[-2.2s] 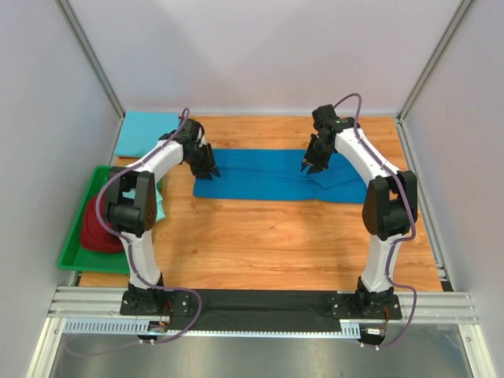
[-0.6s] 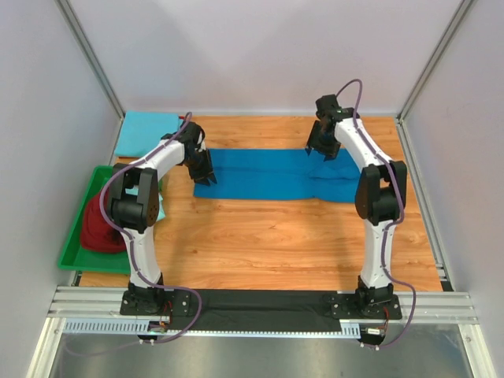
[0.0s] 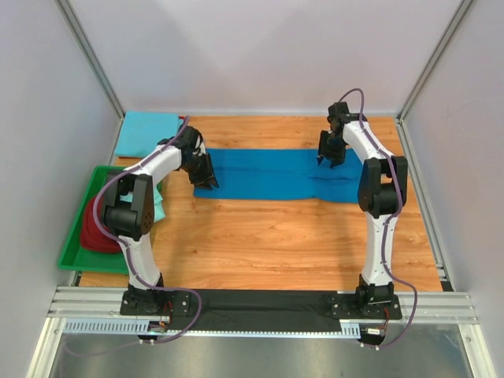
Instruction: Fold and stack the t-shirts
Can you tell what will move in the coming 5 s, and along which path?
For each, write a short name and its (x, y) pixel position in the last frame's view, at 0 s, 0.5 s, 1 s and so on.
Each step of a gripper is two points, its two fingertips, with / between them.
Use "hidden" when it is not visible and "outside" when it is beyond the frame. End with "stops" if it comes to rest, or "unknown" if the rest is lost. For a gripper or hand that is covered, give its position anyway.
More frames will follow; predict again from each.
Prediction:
robot's left gripper: (213, 188)/(218, 186) (213, 188)/(219, 186) (213, 190)/(219, 188) (211, 197)/(217, 195) (236, 194)/(243, 193) (229, 198)/(236, 197) (211, 178)/(220, 175) (206, 188)/(214, 185) (204, 183)/(213, 180) (196, 169)/(205, 165) (193, 167)/(198, 165)
robot's right gripper: (320, 165)/(331, 167) (322, 166)/(325, 166) (319, 159)/(319, 159) (316, 151)/(328, 154) (360, 174)/(366, 181) (354, 174)/(359, 182) (360, 165)/(369, 176) (344, 170)/(347, 180) (339, 169)/(341, 180) (341, 172)/(341, 172) (340, 174)/(340, 174)

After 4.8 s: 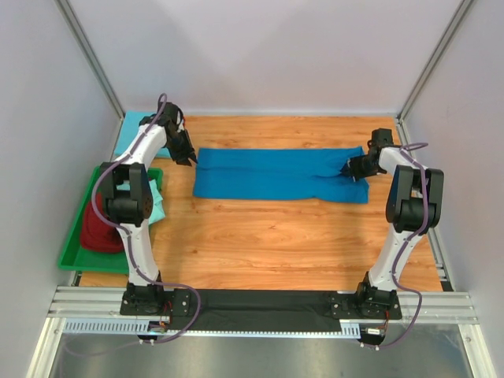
robot's left gripper: (193, 165)/(197, 162) (194, 170)/(198, 168) (196, 172)/(201, 170) (199, 172)/(199, 172) (197, 174)/(197, 174) (197, 172)/(197, 172) (197, 171)/(197, 171) (196, 172)/(196, 172) (190, 168)/(197, 166) (214, 185)/(216, 185) (224, 215)/(226, 215)
robot's right gripper: (340, 174)/(340, 174) (339, 175)/(339, 175) (339, 175)/(339, 175) (339, 175)/(339, 175) (345, 166)/(345, 166) (344, 152)/(344, 152) (338, 151)/(338, 151) (331, 146)/(332, 148) (343, 152)/(351, 160) (340, 185)/(347, 190) (348, 170)/(358, 174)

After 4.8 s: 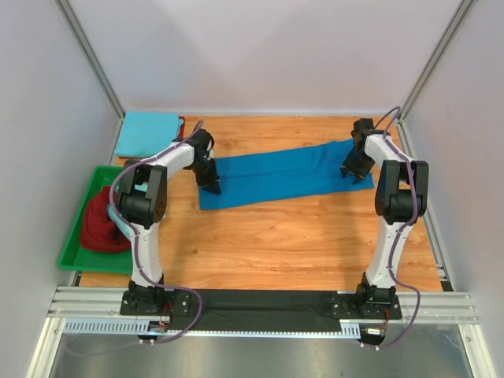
blue t-shirt: (284, 174) (280, 189) (280, 190) (281, 193) (286, 198) (286, 198) (286, 198) (286, 198) (286, 198) (286, 198) (289, 209)
robot's left gripper: (218, 194)/(220, 194) (227, 228)/(233, 228) (231, 192)/(245, 194) (230, 214)/(244, 214) (250, 229)/(263, 228) (253, 198)/(264, 198) (245, 213)/(256, 213) (248, 215)/(258, 214) (249, 221)/(259, 220) (251, 194)/(264, 194) (254, 234)/(265, 232)
robot's right gripper: (346, 177)/(355, 183) (344, 162)/(355, 166) (319, 162)/(333, 168) (317, 162)/(331, 168) (316, 155)/(330, 160) (308, 136)/(317, 138) (306, 133)/(313, 135) (326, 134)/(330, 136) (352, 152)/(352, 152) (343, 147)/(353, 153) (306, 150)/(312, 152)

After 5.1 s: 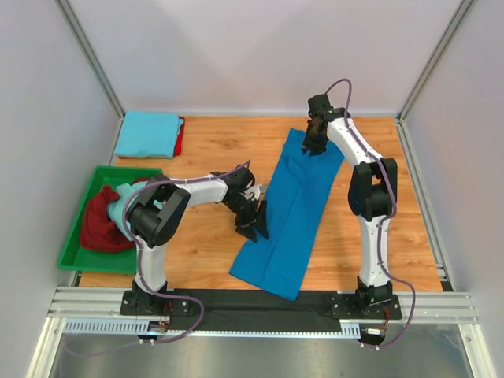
robot's left gripper: (258, 241)/(269, 238) (259, 216)/(270, 215) (238, 216)/(248, 214) (235, 214)/(246, 213) (234, 213)/(245, 211) (235, 214)/(246, 211) (237, 214)/(247, 211) (237, 217)/(247, 215) (237, 220)/(247, 217) (229, 232)/(242, 229) (225, 249)/(237, 246)
robot's right gripper: (306, 154)/(310, 155) (293, 171)/(300, 172) (287, 169)/(295, 171) (290, 167)/(296, 169) (294, 169)/(294, 169) (290, 177)/(290, 177) (283, 180)/(289, 181) (292, 143)/(302, 146) (288, 148)/(289, 149) (277, 138)/(280, 140) (292, 139)/(307, 148)

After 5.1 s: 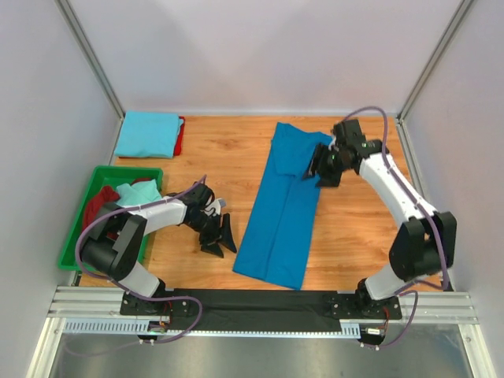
blue t-shirt: (284, 206) (284, 206) (284, 206) (284, 206) (288, 201) (292, 191) (295, 177) stops
robot's left gripper: (224, 255)/(236, 251) (228, 260)/(240, 257) (230, 265)/(241, 261) (233, 268)/(238, 266) (236, 269)/(236, 269) (260, 206)/(260, 206) (267, 181)/(267, 181) (264, 178)/(264, 178) (265, 177)/(265, 177) (246, 170)/(258, 169) (234, 201)/(243, 200)
robot's right gripper: (301, 179)/(314, 185) (300, 265)/(308, 271) (295, 276)/(304, 281) (293, 277)/(299, 282) (298, 282)/(298, 282) (316, 230)/(316, 230) (320, 196)/(320, 196) (318, 192)/(318, 192) (317, 191)/(318, 191) (318, 177)/(330, 184) (285, 198)/(301, 203)

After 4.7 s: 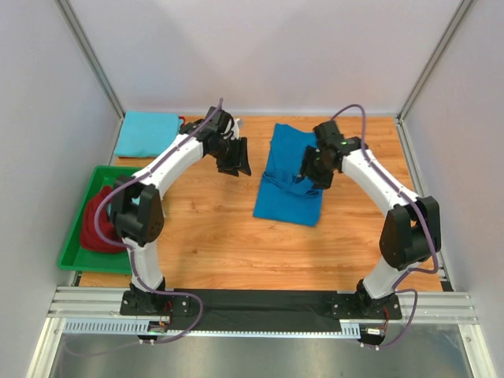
blue t-shirt: (295, 175) (295, 175) (295, 175) (295, 175) (295, 175) (296, 181) (297, 187) stops
robot's left gripper: (240, 175)/(251, 174) (232, 205)/(241, 204) (231, 204)/(241, 203) (244, 206)/(253, 204) (252, 204)/(260, 202) (257, 209)/(257, 209) (253, 197)/(261, 196) (262, 183)/(269, 181) (267, 186)/(274, 184) (269, 187)/(270, 187) (257, 181)/(267, 180)
robot's right gripper: (298, 182)/(312, 188) (287, 198)/(302, 203) (295, 159)/(309, 164) (308, 184)/(327, 190) (313, 212)/(319, 215) (314, 220)/(314, 220) (326, 204)/(339, 211) (320, 181)/(330, 186) (322, 184)/(327, 187) (329, 190)/(329, 190) (329, 190)/(341, 196)

